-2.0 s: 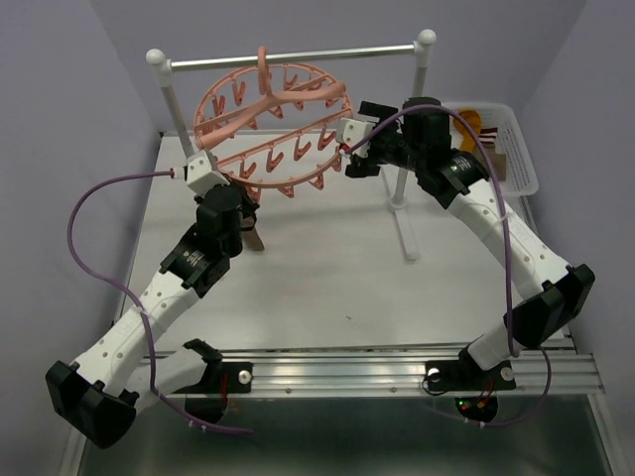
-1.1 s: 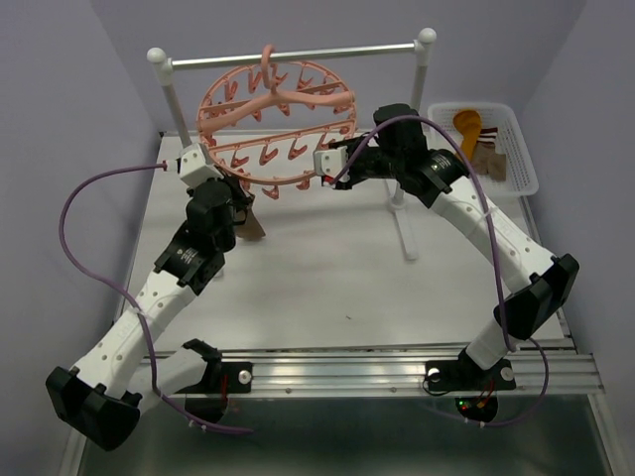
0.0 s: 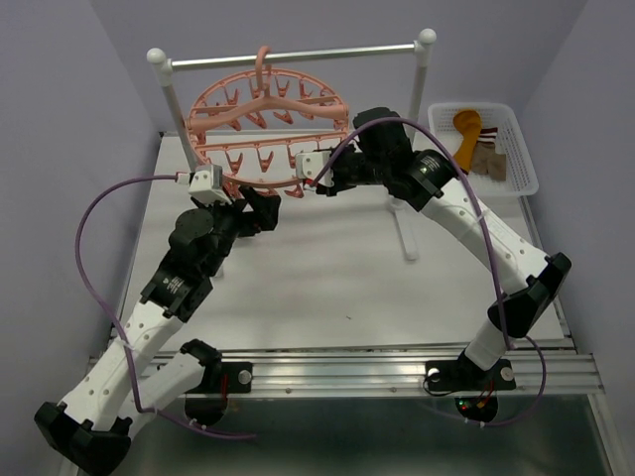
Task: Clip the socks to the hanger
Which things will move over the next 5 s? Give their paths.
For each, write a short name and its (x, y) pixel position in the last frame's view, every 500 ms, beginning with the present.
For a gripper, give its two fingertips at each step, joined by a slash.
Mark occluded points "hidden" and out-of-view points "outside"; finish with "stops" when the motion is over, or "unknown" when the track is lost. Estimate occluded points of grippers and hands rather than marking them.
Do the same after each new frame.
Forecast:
pink round clip hanger: (267, 126) (265, 125) (266, 120) (272, 110) (275, 108) stops
brown sock with striped cuff: (228, 209) (227, 204) (224, 191) (222, 181) (224, 178) (229, 181) stops
robot's left gripper: (245, 199)/(278, 196) (244, 200)/(275, 196) (238, 205)/(268, 192) (231, 198)/(260, 185) (238, 191)/(269, 182) (250, 180)/(283, 176) (250, 176)/(284, 180) (242, 174)/(274, 182) (247, 178)/(275, 188) (248, 175)/(274, 185) (249, 171)/(272, 179)

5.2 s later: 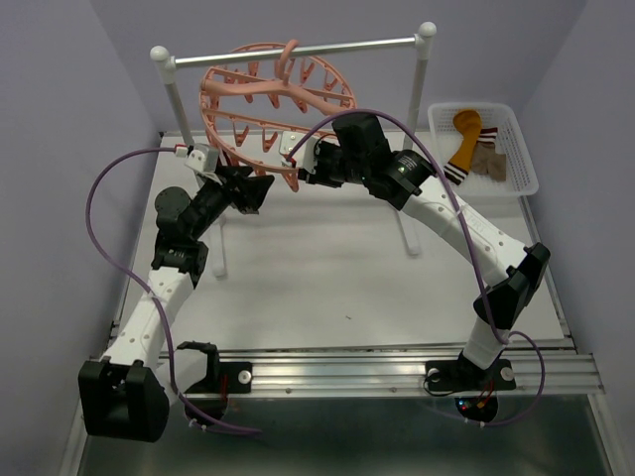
pink round clip hanger: (278, 109) (278, 109) (278, 109) (277, 110) (281, 109) (289, 107) (291, 106) (294, 104) stops
brown sock with striped cuff: (231, 180) (233, 182) (234, 182) (233, 183) (237, 185) (242, 190) (244, 191) (248, 191) stops
robot's left gripper: (251, 166)/(272, 175) (255, 165)/(269, 171) (258, 166)/(268, 170) (255, 167)/(264, 170) (259, 175)/(268, 175) (261, 175)/(269, 173) (265, 175)/(274, 173) (272, 173)/(281, 171) stops
robot's right gripper: (310, 170)/(313, 157) (310, 170)/(313, 157) (310, 170)/(313, 157) (311, 170)/(314, 156) (314, 170)/(320, 149) (314, 169)/(321, 148) (323, 174)/(342, 135) (356, 177)/(389, 148) (411, 149)/(454, 140) (456, 138)/(489, 144) (458, 168)/(478, 175)

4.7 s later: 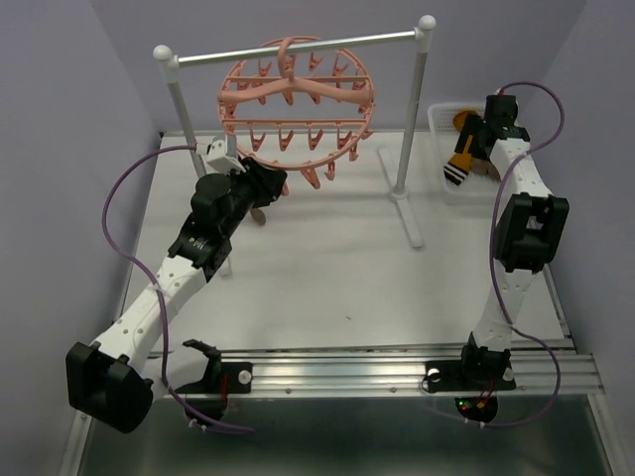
pink round clip hanger: (296, 104) (296, 103) (296, 103) (297, 102) (298, 102) (305, 101) (316, 99) (320, 97) (321, 96) (325, 99) (326, 100)
brown sock with striped cuff: (251, 190) (251, 190) (251, 190) (252, 189) (253, 189) (256, 187) (263, 185) (267, 183) (269, 182) stops
orange sock with striped cuff: (462, 146) (462, 146) (462, 145) (461, 145) (461, 146) (461, 146) (463, 145) (466, 143) (467, 142) (458, 136) (411, 160)
robot's left gripper: (275, 173)/(284, 171) (274, 173)/(284, 171) (274, 172)/(284, 170) (273, 172)/(283, 169) (274, 170)/(283, 168) (280, 167)/(290, 166) (285, 166)/(295, 166) (288, 164)/(298, 163) stops
robot's right gripper: (463, 151)/(493, 159) (453, 173)/(473, 181) (449, 175)/(465, 183) (450, 172)/(450, 172) (468, 136)/(468, 136) (450, 169)/(471, 163) (452, 175)/(467, 157) (447, 179)/(453, 171) (449, 171)/(449, 171) (472, 121)/(472, 121) (405, 136)/(405, 136)

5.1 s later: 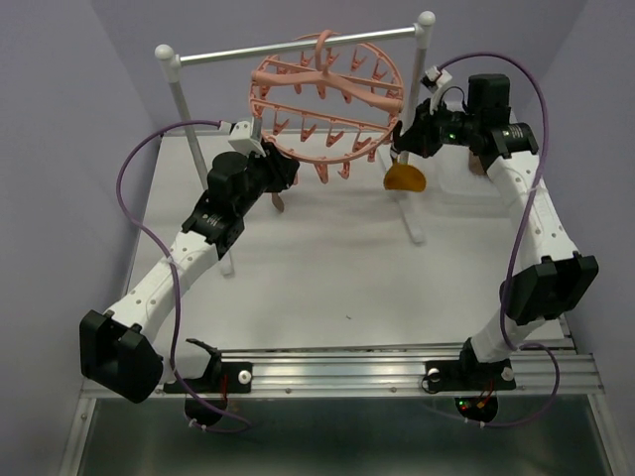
brown sock with striped cuff: (272, 179) (270, 178) (277, 178) (281, 179) (279, 178) (278, 179) (278, 181) (280, 182) (287, 184) (308, 205) (334, 214)
orange sock with striped cuff: (403, 165) (368, 199) (350, 229) (331, 228) (325, 223) (321, 221) (316, 220) (313, 216) (325, 202) (354, 208) (380, 191)
robot's left gripper: (287, 162)/(297, 161) (286, 159)/(296, 158) (301, 160)/(311, 159) (307, 160)/(317, 159) (306, 160)/(315, 159) (305, 164)/(315, 163) (305, 164)/(315, 163) (287, 160)/(318, 156) (282, 159)/(313, 154) (304, 175)/(332, 176) (314, 179)/(343, 180)
robot's right gripper: (395, 143)/(395, 143) (391, 185)/(391, 185) (353, 214)/(353, 214) (324, 208)/(324, 208) (319, 203)/(319, 203) (315, 193)/(315, 193) (311, 186)/(311, 186) (309, 187)/(314, 184) (309, 186)/(327, 175) (346, 154)/(378, 145) (393, 131)/(432, 129)

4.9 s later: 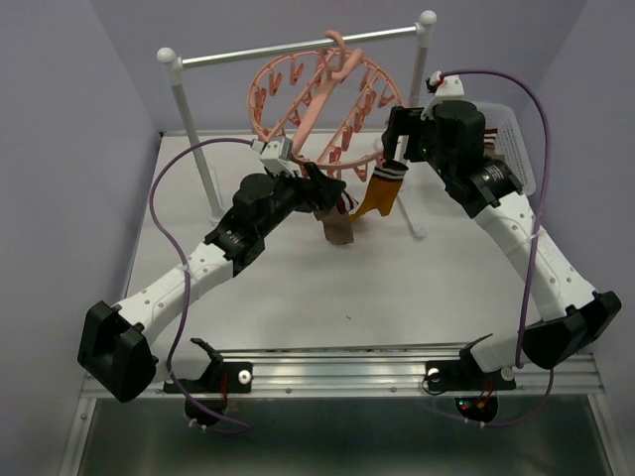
pink round clip hanger: (325, 107) (331, 99) (335, 102) (335, 108) (325, 105) (308, 107) (308, 112) (313, 111) (312, 109) (320, 107) (330, 106)
brown sock with striped cuff: (336, 215) (323, 204) (297, 195) (279, 187) (273, 180) (253, 184) (243, 177) (248, 176) (254, 181) (258, 177) (259, 172)
orange sock with striped cuff: (381, 190) (371, 192) (345, 201) (320, 212) (314, 212) (291, 208) (270, 205) (273, 205) (277, 202) (280, 200) (285, 203)
robot's left gripper: (316, 181)/(344, 182) (279, 164)/(310, 158) (229, 127)/(259, 112) (213, 121)/(247, 108) (194, 142)/(230, 131) (209, 157)/(243, 150) (218, 169)/(251, 166) (242, 181)/(272, 180) (257, 183)/(288, 179) (225, 160)/(259, 147) (212, 151)/(245, 133)
robot's right gripper: (386, 134)/(425, 132) (405, 127)/(444, 128) (394, 150)/(430, 145) (385, 159)/(418, 144) (356, 169)/(379, 148) (332, 189)/(348, 167) (302, 209)/(320, 184) (310, 192)/(340, 176) (319, 187)/(351, 175) (343, 172)/(380, 161) (363, 165)/(402, 146)

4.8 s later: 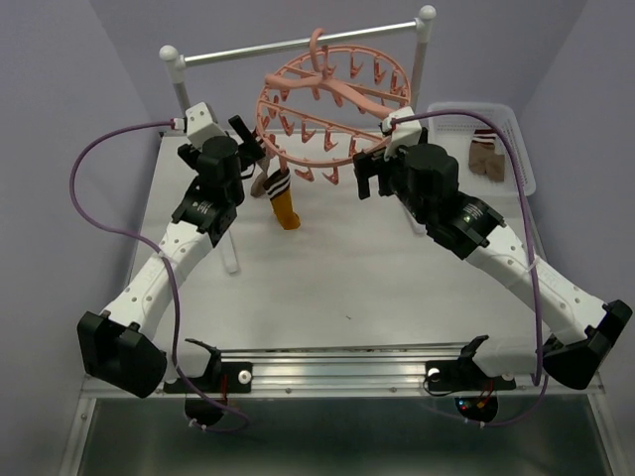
pink round clip hanger: (333, 106) (325, 105) (321, 109) (313, 103) (312, 100) (317, 101) (328, 109) (348, 128) (359, 137) (357, 131) (356, 125)
white and silver drying rack: (302, 131) (302, 131) (302, 132) (302, 131) (303, 132) (305, 134) (309, 139) (317, 147) stops
brown sock with striped cuff: (260, 169) (258, 178) (265, 189) (276, 197) (275, 196) (268, 190) (267, 186) (275, 185) (281, 185) (283, 185) (289, 193)
orange sock with striped cuff: (282, 200) (290, 207) (310, 208) (322, 213) (319, 218) (311, 224) (305, 223) (304, 215) (306, 210) (314, 211) (316, 220)
robot's left gripper: (215, 152)/(248, 135) (209, 148)/(244, 132) (200, 151)/(237, 137) (203, 161)/(241, 150) (209, 163)/(246, 154) (217, 165)/(252, 155) (216, 172)/(250, 161) (210, 175)/(243, 162) (217, 176)/(250, 164) (260, 176)/(290, 178) (274, 180)/(306, 183)
robot's right gripper: (356, 167)/(395, 151) (362, 162)/(400, 140) (362, 175)/(380, 134) (337, 163)/(340, 132) (324, 174)/(326, 144) (297, 176)/(298, 169) (286, 152)/(290, 147) (278, 136)/(289, 131) (262, 138)/(292, 124) (263, 126)/(300, 102) (315, 157)/(354, 135)

